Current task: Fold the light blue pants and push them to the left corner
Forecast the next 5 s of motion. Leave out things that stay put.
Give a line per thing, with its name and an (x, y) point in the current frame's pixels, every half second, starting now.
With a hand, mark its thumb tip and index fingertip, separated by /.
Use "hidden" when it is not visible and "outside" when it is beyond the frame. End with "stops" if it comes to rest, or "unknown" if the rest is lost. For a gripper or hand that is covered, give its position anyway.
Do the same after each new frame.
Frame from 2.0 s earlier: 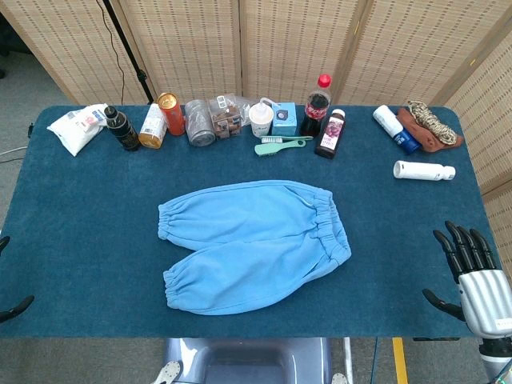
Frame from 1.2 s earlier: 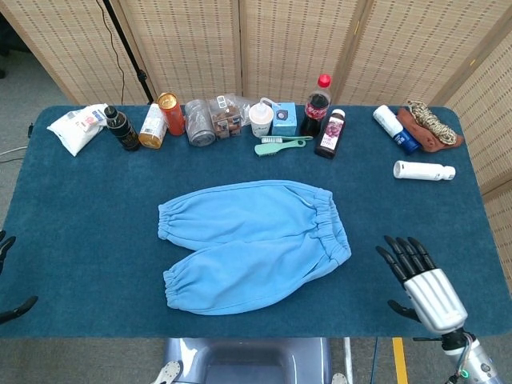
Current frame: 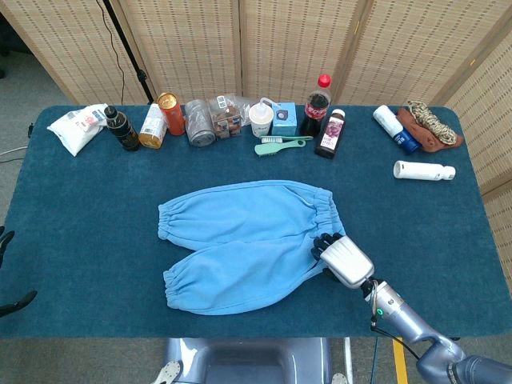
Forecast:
light blue pants: (252, 245) (251, 245) (251, 245) (251, 245) (251, 246) (251, 246) (251, 245) (251, 241) (250, 238) (250, 232) (250, 221)
left robot hand: (36, 292)/(14, 232) (69, 295)/(68, 237) (123, 303)/(142, 278) (151, 309)/(180, 284) (163, 312)/(195, 286) (173, 310)/(202, 289) (180, 303)/(192, 292) (178, 293)/(186, 282) (175, 285)/(182, 274) (167, 270)/(175, 259) (156, 243)/(163, 231)
right robot hand: (323, 270)/(314, 254) (324, 267)/(316, 256) (325, 266)/(319, 256) (323, 269)/(319, 258) (323, 270)/(319, 259) (323, 270)/(319, 259) (322, 269)/(318, 259) (322, 267)/(320, 257) (323, 266)/(320, 256) (322, 255)/(320, 246) (319, 232)/(319, 222)

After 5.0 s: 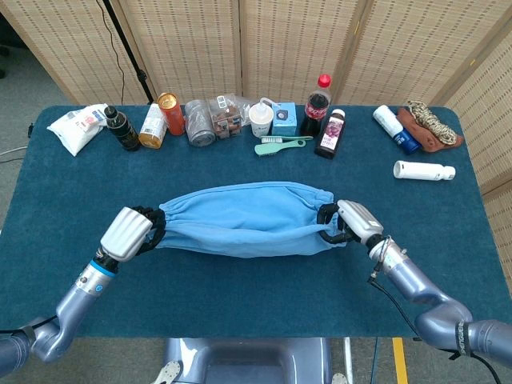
light blue pants: (250, 221) (252, 219) (253, 218) (253, 218) (253, 218) (253, 218) (253, 218) (253, 217) (252, 217) (247, 218) (233, 218)
left robot hand: (156, 243)/(163, 231) (156, 230)/(163, 218) (157, 221)/(162, 206) (156, 215)/(163, 175) (129, 234)/(137, 181) (93, 242)/(91, 184) (72, 250)/(56, 190) (67, 251)/(48, 191) (66, 251)/(47, 191) (65, 252)/(46, 192) (61, 252)/(40, 191)
right robot hand: (319, 232)/(319, 222) (321, 210)/(322, 201) (321, 203)/(323, 194) (327, 214)/(327, 162) (342, 228)/(336, 172) (349, 248)/(331, 200) (347, 251)/(323, 217) (348, 237)/(328, 210) (342, 230)/(329, 210) (321, 226)/(311, 205) (281, 215)/(272, 194)

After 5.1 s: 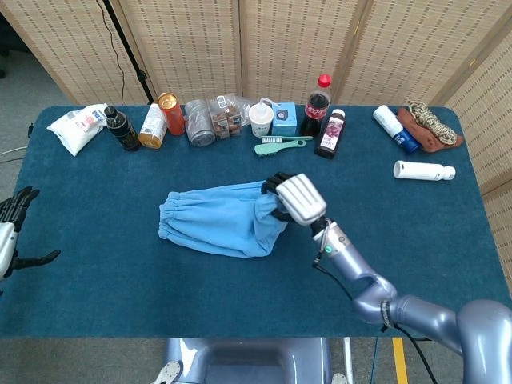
light blue pants: (230, 218) (218, 218) (213, 217) (213, 217) (213, 217) (213, 217) (212, 216) (210, 215) (206, 214) (207, 214) (210, 215)
left robot hand: (60, 251)/(39, 190) (54, 249)/(30, 188) (53, 249)/(29, 188) (63, 251)/(44, 190) (117, 257)/(130, 207) (166, 256)/(198, 218) (186, 249)/(222, 216) (175, 243)/(209, 209) (162, 243)/(192, 206) (165, 242)/(194, 205) (174, 237)/(200, 203)
right robot hand: (273, 212)/(263, 192) (214, 226)/(203, 207) (187, 230)/(172, 208) (204, 227)/(179, 171) (315, 223)/(305, 165) (392, 238)/(403, 179) (416, 253)/(441, 194) (413, 252)/(438, 193) stops

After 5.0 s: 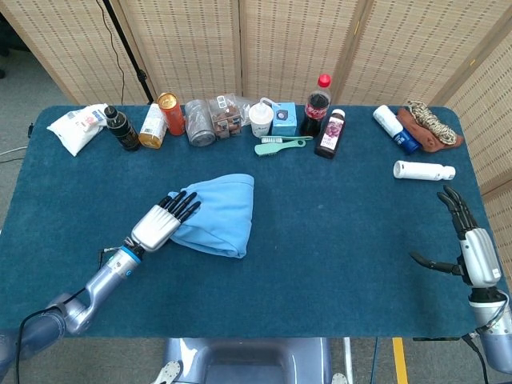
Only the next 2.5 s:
light blue pants: (210, 215) (207, 214) (186, 206) (119, 225) (97, 243) (98, 246)
left robot hand: (174, 237)/(200, 203) (174, 230)/(194, 206) (154, 222)/(174, 195) (81, 251)/(102, 219) (58, 280)/(75, 241) (62, 294)/(73, 241)
right robot hand: (410, 254)/(438, 193) (410, 254)/(437, 194) (409, 254)/(436, 194) (403, 257)/(428, 196) (401, 259)/(423, 199) (407, 261)/(423, 202)

